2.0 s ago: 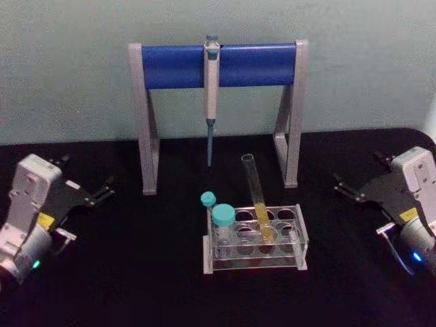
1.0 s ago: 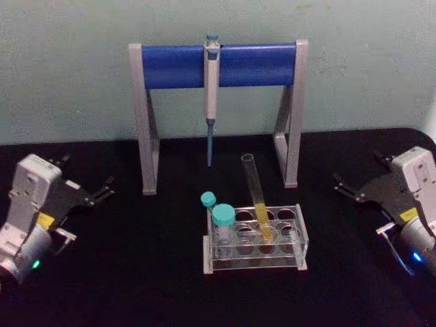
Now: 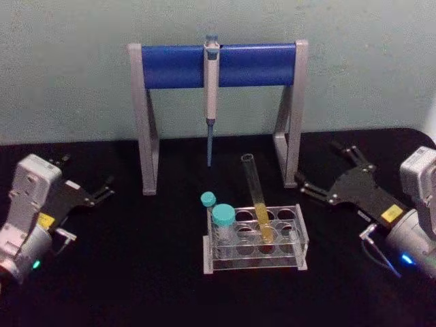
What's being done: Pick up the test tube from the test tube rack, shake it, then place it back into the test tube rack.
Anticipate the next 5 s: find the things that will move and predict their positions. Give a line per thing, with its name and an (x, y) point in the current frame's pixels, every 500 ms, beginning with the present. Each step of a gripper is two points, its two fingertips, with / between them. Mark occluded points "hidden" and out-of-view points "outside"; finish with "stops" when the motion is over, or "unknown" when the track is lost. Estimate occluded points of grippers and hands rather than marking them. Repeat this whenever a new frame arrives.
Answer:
glass test tube with yellow liquid: (258, 199) (258, 199) (258, 199) (258, 199) (258, 199) (258, 199) (258, 199) (258, 199) (258, 198) (261, 190) (267, 173)
robot's right gripper: (301, 172)/(336, 143) (272, 185)/(302, 153) (255, 189)/(281, 159) (245, 193)/(270, 162) (241, 191)/(265, 161) (238, 192)/(262, 161) (238, 192)/(262, 162) (241, 187)/(259, 164) (248, 180)/(254, 172) (249, 179)/(254, 172) (251, 170)/(257, 163)

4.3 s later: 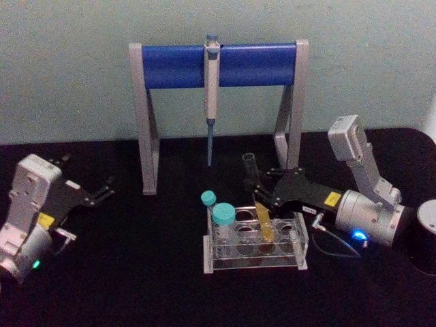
glass test tube with yellow liquid: (259, 198) (265, 180) (271, 162) (279, 145) (281, 143) (270, 151) (286, 146) (297, 140) (289, 136) (290, 156) (303, 158)
robot's right gripper: (249, 179)/(254, 172) (249, 176)/(255, 169) (258, 154)/(265, 146) (278, 125)/(285, 118) (279, 122)/(287, 115) (262, 139)/(268, 131) (282, 148)/(289, 139) (290, 119)/(299, 111) (289, 112)/(296, 106) (287, 139)/(292, 132) (297, 135)/(303, 127)

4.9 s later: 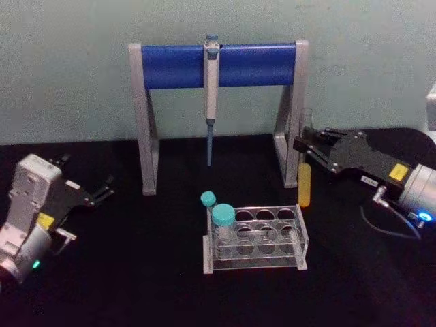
glass test tube with yellow liquid: (305, 157) (295, 161) (285, 166) (280, 166) (293, 148) (288, 137) (274, 149) (282, 164) (276, 169) (271, 173) (267, 179)
robot's right gripper: (299, 137)/(305, 129) (277, 123)/(285, 115) (252, 132)/(258, 124) (278, 152)/(284, 143) (295, 132)/(302, 124) (281, 114)/(288, 107) (270, 133)/(275, 125) (281, 146)/(286, 138) (276, 148)/(281, 141) (269, 154)/(274, 147) (264, 160)/(269, 152)

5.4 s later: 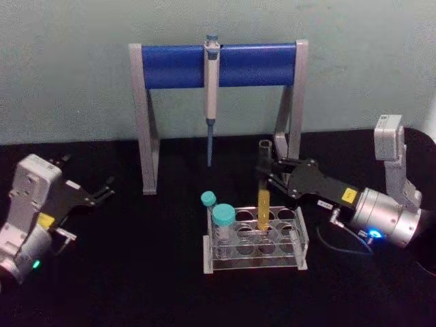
glass test tube with yellow liquid: (264, 185) (261, 192) (260, 196) (260, 197) (259, 198) stops
robot's right gripper: (259, 167)/(264, 160) (255, 173)/(260, 166) (253, 178)/(258, 171) (252, 179)/(257, 172) (253, 179)/(257, 172) (247, 185)/(260, 166) (244, 191)/(264, 161) (256, 166)/(279, 135) (303, 140)/(339, 120) (307, 181)/(342, 164) (308, 180)/(343, 164)

